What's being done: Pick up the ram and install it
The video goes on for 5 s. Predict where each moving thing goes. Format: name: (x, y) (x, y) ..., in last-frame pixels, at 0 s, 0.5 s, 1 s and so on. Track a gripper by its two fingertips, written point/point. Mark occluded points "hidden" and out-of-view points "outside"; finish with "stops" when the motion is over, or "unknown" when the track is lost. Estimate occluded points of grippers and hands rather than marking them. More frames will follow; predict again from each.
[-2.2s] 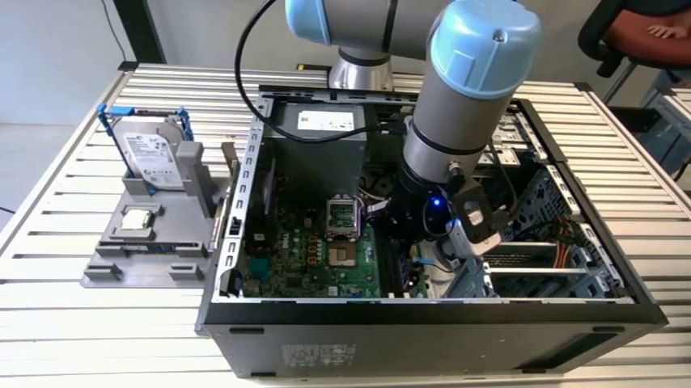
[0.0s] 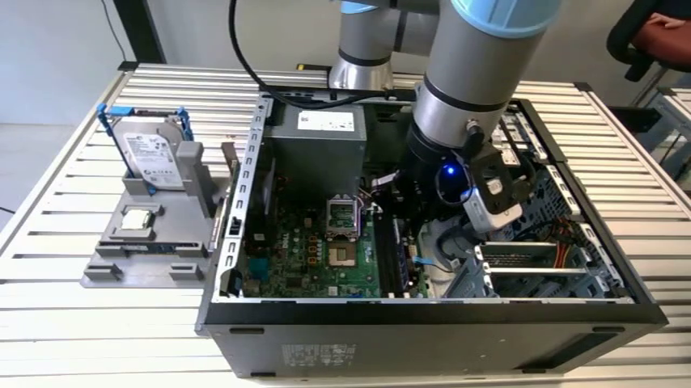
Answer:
gripper: (443, 227)/(379, 224) (409, 231)/(409, 231) stops

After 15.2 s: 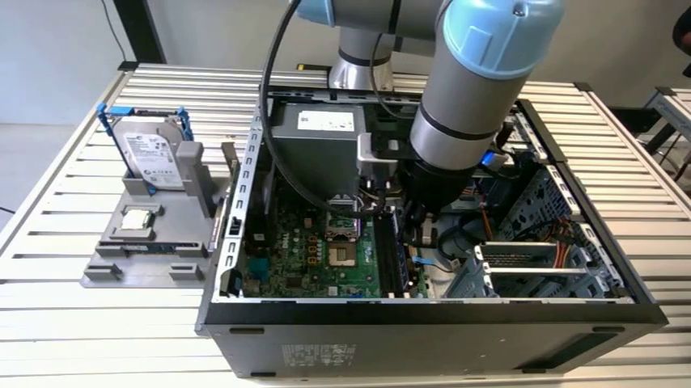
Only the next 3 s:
gripper: (405, 239)/(405, 239) (404, 242)/(404, 242) (403, 244)/(403, 244) (405, 236)/(405, 236) (409, 227)/(409, 227) (412, 219)/(412, 219) (413, 215)/(413, 215)

